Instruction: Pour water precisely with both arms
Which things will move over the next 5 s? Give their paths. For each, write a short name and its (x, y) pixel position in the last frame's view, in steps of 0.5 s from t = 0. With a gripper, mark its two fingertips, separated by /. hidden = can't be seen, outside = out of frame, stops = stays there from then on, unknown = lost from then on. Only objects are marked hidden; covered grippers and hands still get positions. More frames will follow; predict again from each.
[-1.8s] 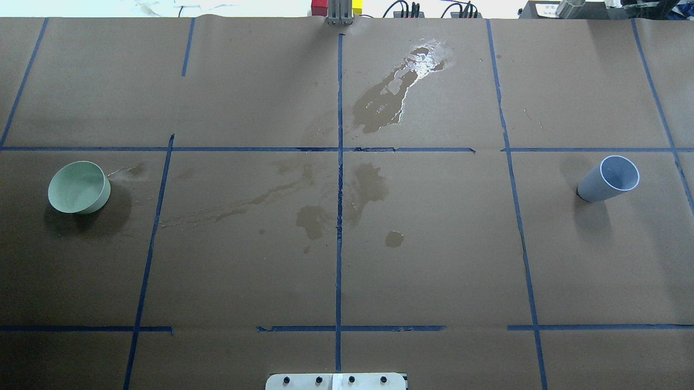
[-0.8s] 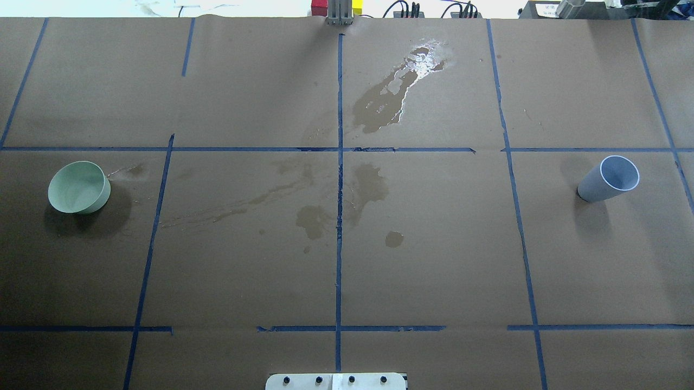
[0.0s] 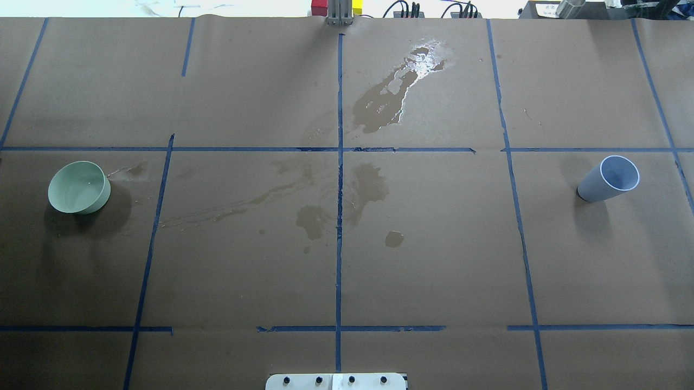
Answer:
pale green bowl: (79, 187) (79, 187) (79, 187) (91, 186) (136, 151) (225, 143) (300, 163) (330, 180) (339, 190) stops
robot's left gripper: outside (25, 189)/(61, 185) (52, 200)/(74, 197) (69, 199)/(71, 199) (111, 163)/(112, 163) (207, 147)/(209, 147) (283, 176)/(285, 176) (309, 192)/(310, 191) (311, 198)/(318, 197) (281, 191)/(317, 186) (217, 175)/(258, 173)

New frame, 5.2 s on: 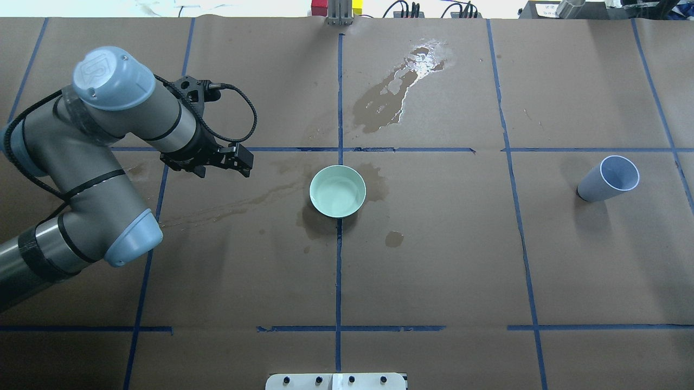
robot's right gripper: outside outside (663, 176)/outside (636, 193)/(676, 189) (603, 200)/(643, 198) (581, 207)/(620, 204) (569, 205)/(607, 201) (577, 193)/(615, 190) (577, 183)/(616, 180) (575, 178)/(613, 176) (568, 172)/(601, 171)

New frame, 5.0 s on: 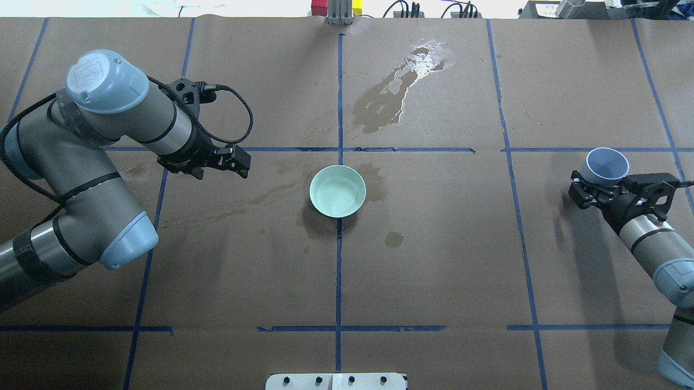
tall blue cup: (599, 171) (601, 163) (571, 142) (527, 123) (463, 122) (403, 134) (390, 145) (384, 155) (386, 160) stops
robot's right gripper: (568, 172)/(601, 171) (569, 164)/(601, 162) (547, 144)/(581, 136) (499, 126)/(534, 116) (444, 127)/(479, 116) (390, 139)/(424, 126) (375, 149)/(405, 134) (376, 159)/(401, 141) stops

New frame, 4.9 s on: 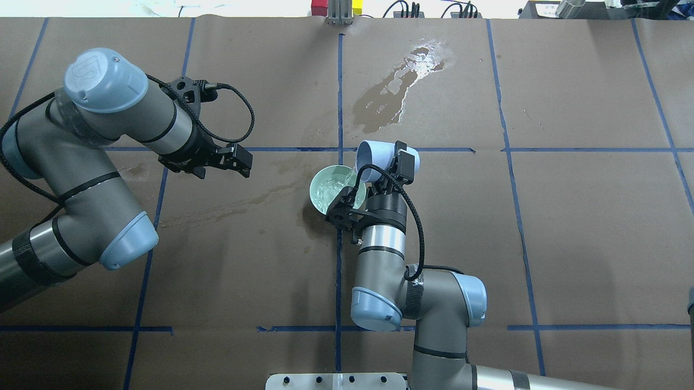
tall blue cup: (388, 161) (388, 161) (388, 161) (388, 161) (385, 159) (379, 154) (396, 149) (426, 143) (467, 143) (534, 156) (570, 162)
robot's right gripper: (380, 161)/(399, 141) (380, 160)/(398, 140) (380, 160)/(399, 140) (380, 160)/(399, 140) (378, 158)/(397, 138) (372, 154)/(397, 135) (364, 150)/(399, 137) (381, 144)/(421, 143) (441, 143)/(480, 143) (512, 155)/(547, 153) (548, 162)/(580, 159)

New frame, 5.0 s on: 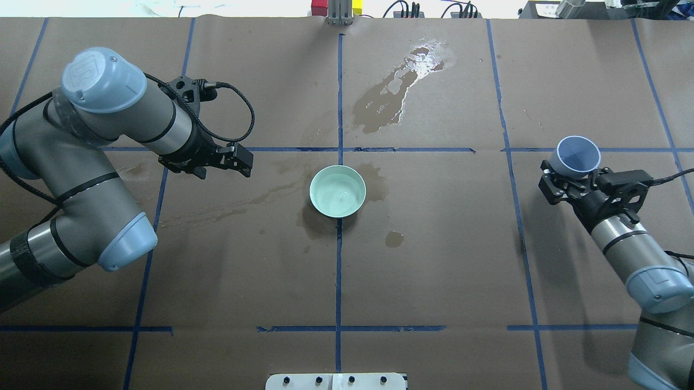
tall blue cup: (570, 163) (587, 165) (593, 166) (595, 166) (601, 167) (605, 168) (606, 169) (607, 170) (610, 174) stops
robot's right gripper: (549, 163)/(581, 159) (562, 165)/(594, 161) (561, 165)/(593, 161) (565, 165)/(597, 163) (570, 167)/(601, 165) (575, 167)/(606, 166) (575, 168)/(606, 167) (576, 170)/(608, 168) (576, 172)/(613, 171) (583, 172)/(620, 170) (584, 178)/(618, 177)

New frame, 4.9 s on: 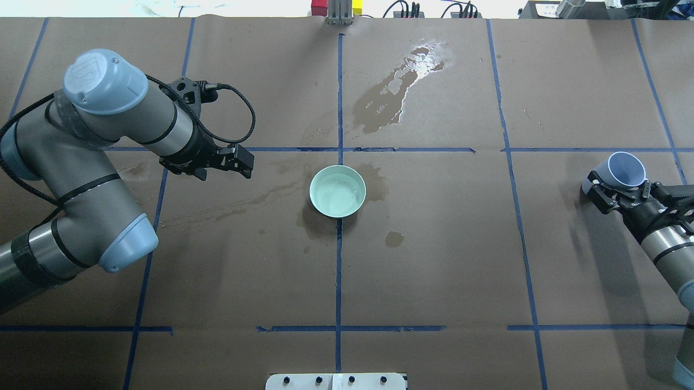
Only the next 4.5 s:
robot's left gripper: (206, 176)/(247, 174) (206, 176)/(247, 175) (207, 176)/(247, 174) (207, 176)/(248, 174) (209, 175)/(250, 173) (211, 174)/(253, 171) (219, 173)/(260, 169) (240, 175)/(282, 168) (260, 183)/(301, 175) (272, 189)/(313, 181)
robot's right gripper: (586, 176)/(621, 175) (579, 186)/(614, 185) (596, 202)/(630, 199) (611, 212)/(646, 208) (641, 223)/(675, 216) (674, 210)/outside outside outside outside outside

